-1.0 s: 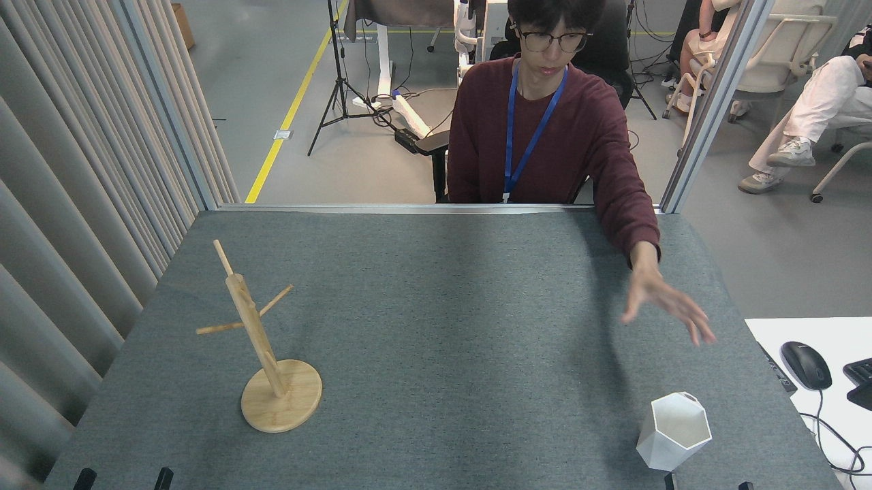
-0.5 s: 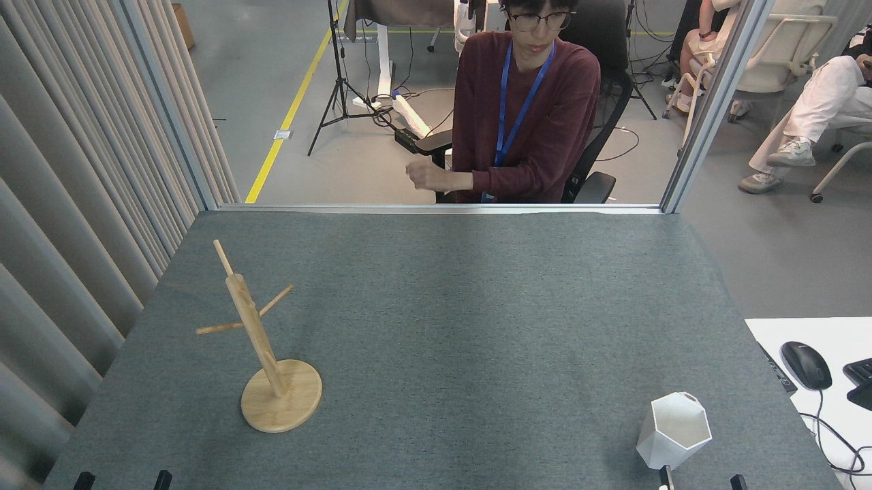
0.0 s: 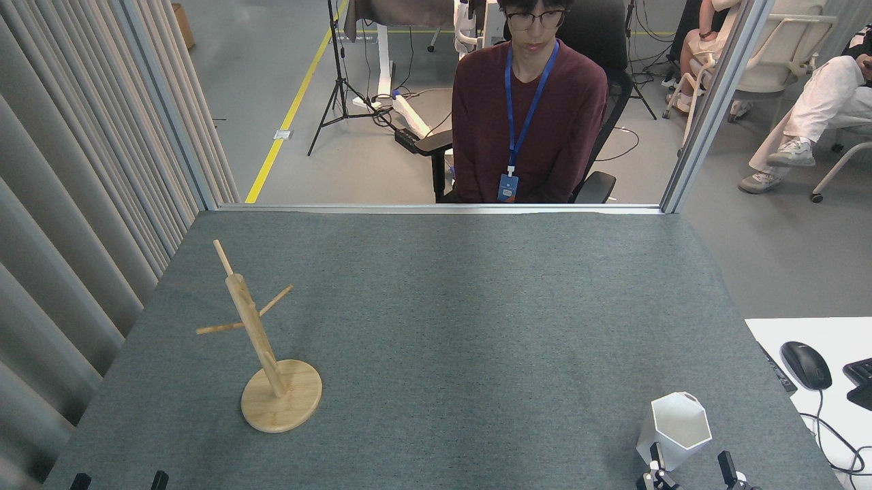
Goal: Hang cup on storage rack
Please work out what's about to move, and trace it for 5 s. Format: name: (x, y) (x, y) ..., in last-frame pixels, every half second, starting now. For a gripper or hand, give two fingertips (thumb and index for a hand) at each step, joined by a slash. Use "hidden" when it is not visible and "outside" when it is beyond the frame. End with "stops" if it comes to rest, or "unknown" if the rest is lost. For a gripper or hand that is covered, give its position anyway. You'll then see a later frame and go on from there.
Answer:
white hexagonal cup: (673, 430) (673, 430) (677, 426) (679, 425) (656, 414) (594, 382) (500, 382) (426, 405) (395, 423) (388, 431) (392, 430)
hand on the right: outside (499, 197)/(493, 206) (516, 196)/(511, 205) (532, 194)/(528, 204) (533, 194)/(529, 203) (535, 194)/(532, 203) (530, 192)/(528, 201) (530, 185)/(528, 196) stops
hand on the left: outside outside outside (498, 201)/(494, 207) (498, 201)/(494, 207) (500, 199)/(497, 206) (515, 196)/(517, 204) (534, 189)/(545, 198) (542, 181)/(550, 193) stops
robot's left gripper: (89, 470)/(161, 468) (84, 474)/(155, 471) (80, 475)/(152, 471) (75, 477)/(148, 472) (70, 476)/(144, 472) (121, 461)/(188, 465) (299, 432)/(354, 466) (366, 424)/(418, 465) (384, 413)/(437, 456) (404, 413)/(426, 430) (405, 413)/(427, 431)
robot's right gripper: (719, 450)/(656, 444) (705, 440)/(645, 435) (702, 434)/(643, 429) (717, 429)/(657, 426) (694, 418)/(662, 416) (684, 367)/(651, 366) (490, 373)/(457, 387) (438, 396)/(404, 415) (408, 415)/(374, 438) (417, 420)/(358, 462) (432, 395)/(363, 438)

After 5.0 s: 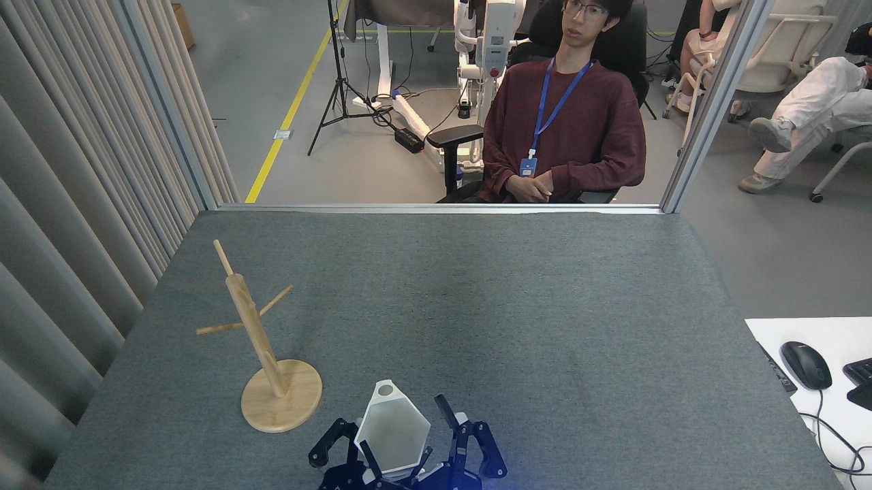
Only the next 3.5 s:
white hexagonal cup: (392, 430) (337, 419) (130, 410) (156, 374) (190, 357) (217, 358) (227, 358) (238, 366)
robot's left gripper: (405, 413)/(427, 431) (351, 400)/(372, 412) (136, 387)/(162, 390) (171, 351)/(195, 359) (202, 337)/(224, 347) (204, 335)/(259, 367) (206, 336)/(262, 371) (157, 390)/(221, 418)
robot's right gripper: (432, 394)/(363, 437) (618, 378)/(557, 382) (638, 423)/(576, 428) (630, 422)/(569, 427) stops

